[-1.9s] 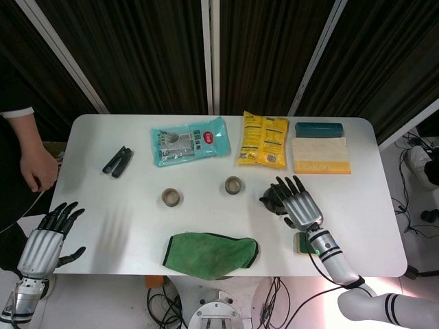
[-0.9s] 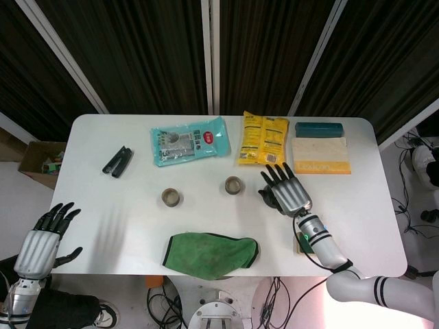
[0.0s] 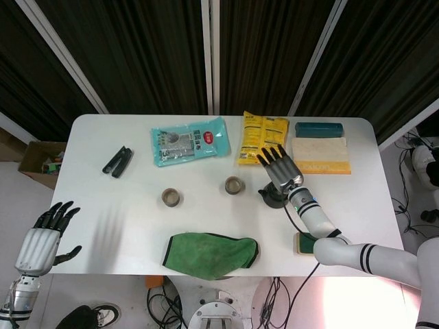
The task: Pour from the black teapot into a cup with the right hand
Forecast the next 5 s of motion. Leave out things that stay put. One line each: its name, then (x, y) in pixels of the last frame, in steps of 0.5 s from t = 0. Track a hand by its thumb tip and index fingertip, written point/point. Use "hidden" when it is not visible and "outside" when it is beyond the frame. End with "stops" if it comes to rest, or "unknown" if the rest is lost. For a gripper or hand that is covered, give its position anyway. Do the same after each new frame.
right robot hand: (274, 187)/(257, 156) (277, 188)/(259, 155) (285, 198)/(267, 162) (282, 203)/(272, 164) (280, 204)/(272, 167) (281, 202)/(269, 168) (280, 201)/(269, 171) (280, 201)/(272, 176) (279, 201)/(273, 181) (278, 202)/(273, 185) (277, 202)/(273, 188)

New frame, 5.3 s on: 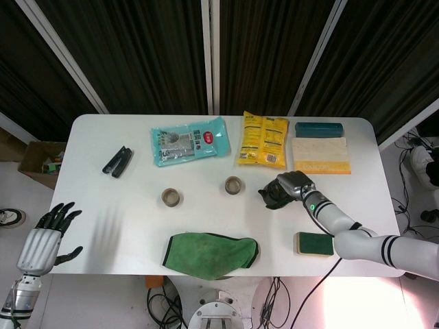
black teapot: (276, 195) (275, 197) (274, 202) (273, 204) (274, 200) (277, 196) (278, 195) stops

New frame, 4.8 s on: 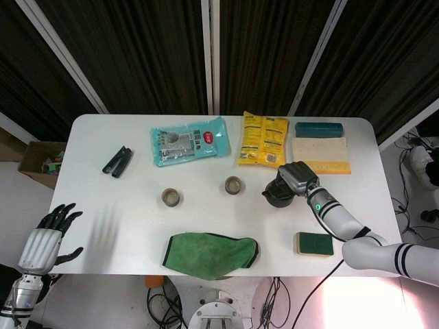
black teapot: (279, 193) (281, 192) (284, 190) (282, 187) (275, 182) (266, 177) (259, 174) (254, 171) (251, 170) stops
left robot hand: (83, 248)/(82, 212) (83, 248)/(82, 212) (82, 248)/(81, 212) (81, 248)/(80, 212) (80, 248)/(79, 212) (79, 247)/(78, 212) (78, 247)/(77, 211) (77, 247)/(76, 211) stops
right robot hand: (279, 194)/(277, 184) (280, 194)/(277, 183) (282, 193)/(278, 183) (279, 191)/(275, 181) (272, 185)/(267, 177) (262, 181)/(256, 172) (254, 179)/(248, 170) (249, 177)/(243, 170) (247, 177)/(240, 170) stops

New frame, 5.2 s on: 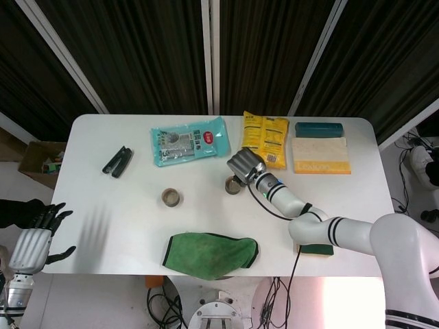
black teapot: (250, 169) (251, 168) (252, 167) (251, 167) (251, 166) (252, 164) (252, 164) (252, 165) (250, 169) (249, 170) (265, 176)
right robot hand: (244, 177)/(238, 171) (245, 176)/(239, 170) (245, 176)/(239, 170) (244, 176)/(238, 169) (245, 175)/(238, 169) (245, 175)/(239, 168) (245, 174)/(239, 168) (244, 175)/(238, 168) (244, 178)/(237, 171) (246, 176)/(239, 169) (264, 182)/(257, 173)

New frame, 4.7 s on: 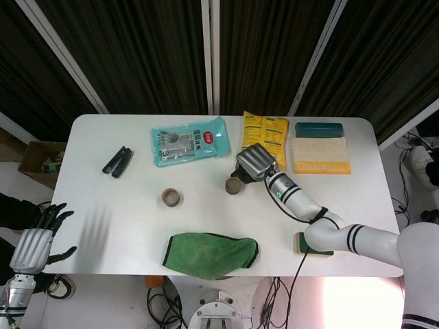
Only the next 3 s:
black teapot: (249, 169) (275, 181) (289, 191) (292, 194) stops
right robot hand: (247, 175)/(239, 167) (275, 188)/(269, 176) (291, 197)/(285, 184) (295, 200)/(289, 187) (295, 200)/(290, 187) (295, 201)/(289, 186) (294, 202)/(287, 180)

